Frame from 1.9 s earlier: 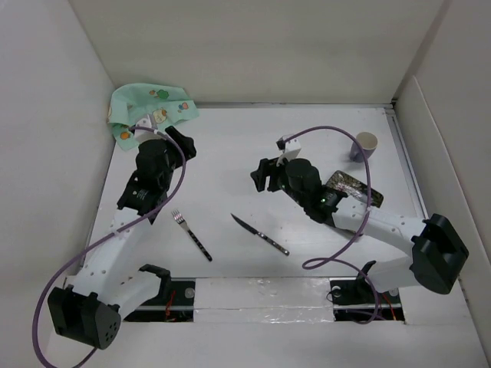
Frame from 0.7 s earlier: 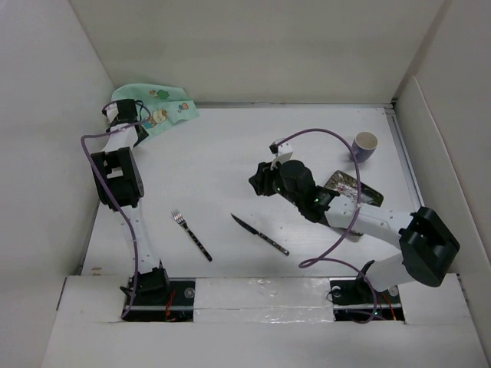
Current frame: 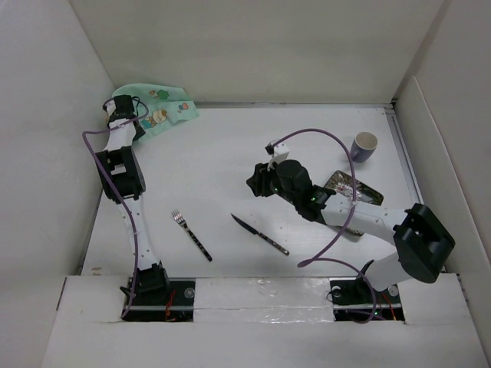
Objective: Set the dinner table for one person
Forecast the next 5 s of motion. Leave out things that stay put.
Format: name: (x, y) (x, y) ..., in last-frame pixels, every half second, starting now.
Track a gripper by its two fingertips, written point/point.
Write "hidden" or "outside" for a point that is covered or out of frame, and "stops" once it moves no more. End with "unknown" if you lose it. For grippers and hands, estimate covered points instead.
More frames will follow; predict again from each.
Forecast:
green cartoon placemat: (150, 110) (150, 110) (150, 110) (149, 112) (149, 112) (151, 111) (201, 130) (203, 131) stops
robot's left gripper: (129, 144)/(137, 138) (141, 142)/(143, 141) (164, 145)/(175, 139) (119, 158)/(130, 147) (130, 147)/(134, 144) (157, 143)/(159, 142) (254, 149)/(257, 148) (221, 146)/(233, 141) (149, 157)/(155, 145) (152, 152)/(159, 141) (155, 149)/(156, 148)
robot's right gripper: (247, 180)/(255, 177) (249, 174)/(258, 171) (252, 172)/(260, 169) (250, 175)/(259, 172) (249, 177)/(258, 174) (249, 177)/(258, 174) (270, 165)/(270, 165) (274, 163)/(280, 164) (255, 159)/(267, 160) (254, 156)/(266, 159) (258, 155)/(258, 155)

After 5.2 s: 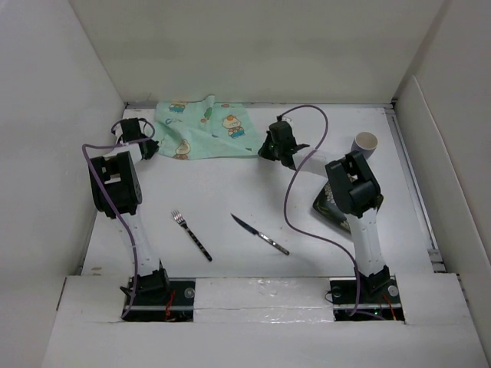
green cartoon placemat: (206, 132) (227, 128) (242, 127) (243, 128) (242, 131) (244, 140) stops
robot's left gripper: (156, 149)/(157, 147) (158, 106)/(162, 102) (203, 155)/(213, 149) (201, 143)/(203, 142) (173, 114)/(183, 110) (169, 159)/(183, 151) (167, 161)/(179, 154) (166, 158)/(171, 155) (166, 158)/(173, 154) (168, 159)/(175, 157) (175, 160)/(177, 159)
robot's right gripper: (260, 152)/(260, 152) (282, 110)/(282, 110) (287, 134)/(287, 134) (289, 128)/(289, 128) (299, 140)/(299, 140) (304, 147)/(304, 147) (302, 150)/(302, 150) stops

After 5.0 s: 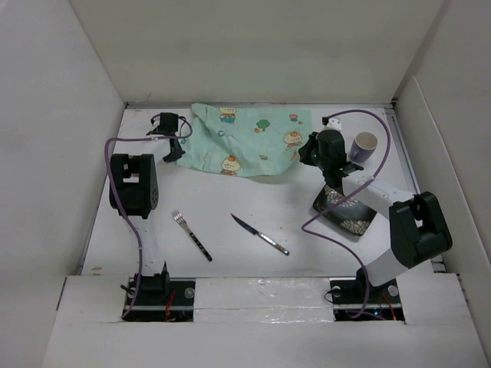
green cartoon placemat: (245, 141) (244, 144) (305, 164) (305, 176) (306, 177) (306, 177) (295, 162) (264, 123) (249, 119) (242, 126) (237, 154)
robot's left gripper: (174, 159)/(176, 159) (164, 113)/(166, 111) (171, 88)/(174, 86) (249, 184)/(265, 184) (251, 205)/(266, 208) (262, 210)/(265, 211) (243, 158)/(245, 157) (162, 87)/(164, 86) (168, 75)/(170, 73) (167, 122)/(169, 121) (175, 181)/(177, 180)
robot's right gripper: (300, 149)/(300, 149) (311, 132)/(311, 132) (343, 94)/(343, 94) (327, 118)/(327, 118) (330, 116)/(330, 116) (335, 116)/(335, 116) (342, 109)/(342, 109) (358, 72)/(358, 72) (306, 67)/(306, 67) (313, 105)/(313, 105) (305, 180)/(305, 180)

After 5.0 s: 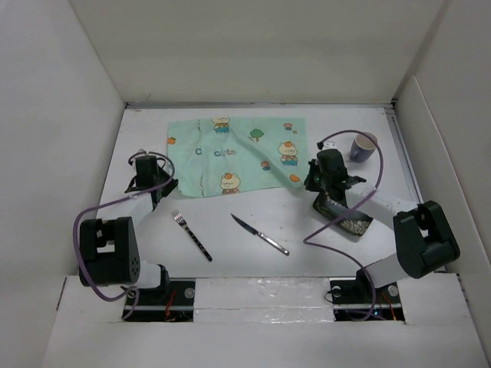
green cartoon placemat: (236, 156) (242, 164) stops
black floral square plate: (348, 203) (348, 203) (348, 203) (348, 203) (348, 203) (347, 201) (350, 194) (360, 193) (299, 161) (250, 159) (237, 159)
robot's left gripper: (175, 182)/(176, 181) (167, 186)/(168, 185) (163, 194)/(171, 186) (157, 158)/(166, 151) (179, 168)/(189, 168) (186, 175)/(197, 177) (184, 175)/(195, 178) (182, 175)/(193, 177) (173, 172)/(185, 171) (166, 172)/(179, 169) (167, 172)/(179, 169)
robot's right gripper: (306, 182)/(306, 182) (314, 195)/(314, 195) (312, 196)/(317, 197) (321, 183)/(321, 183) (369, 194)/(379, 203) (366, 208)/(376, 220) (368, 207)/(369, 209) (395, 199)/(395, 199) (320, 154)/(320, 154) (272, 150)/(272, 150) (258, 154)/(258, 154)

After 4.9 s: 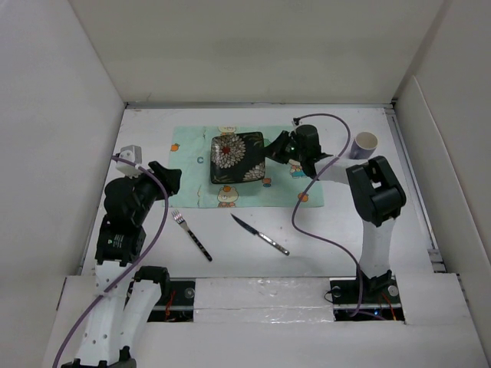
purple mug: (364, 146) (364, 146) (364, 146) (364, 146) hidden (363, 147) (360, 148) (319, 117) (304, 122) (304, 128) (305, 130)
robot's right gripper: (259, 152)/(259, 152) (255, 157)/(255, 157) (257, 157)/(259, 159) (262, 156)/(265, 158) (347, 126)/(349, 127) (374, 147)/(382, 153) (376, 147)/(376, 147) (335, 107)/(335, 107) (317, 119)/(317, 119) (316, 123)/(316, 123) (316, 122)/(326, 124)

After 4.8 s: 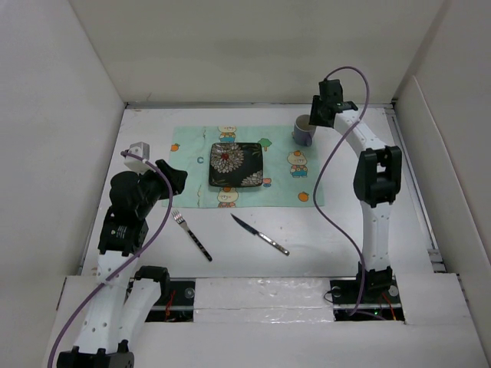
table knife: (260, 234) (260, 234) (260, 234) (254, 237) (240, 239) (279, 149) (283, 158) (280, 161) stops
robot's left gripper: (173, 174)/(185, 172) (176, 173)/(184, 172) (175, 173)/(184, 172) (174, 173)/(184, 172) (174, 173)/(184, 172) (175, 173)/(185, 172) (175, 173)/(185, 172) (176, 173)/(186, 172) (172, 174)/(185, 172) (183, 199)/(194, 194) (185, 237)/(196, 230)
robot's right gripper: (314, 122)/(323, 124) (291, 138)/(291, 138) (271, 237)/(282, 230) (267, 251)/(269, 248) (254, 250)/(254, 250) (282, 163)/(282, 163) (286, 169)/(286, 169) (282, 172)/(282, 172) (280, 171)/(285, 171) (283, 168)/(285, 168) (282, 180)/(287, 179)

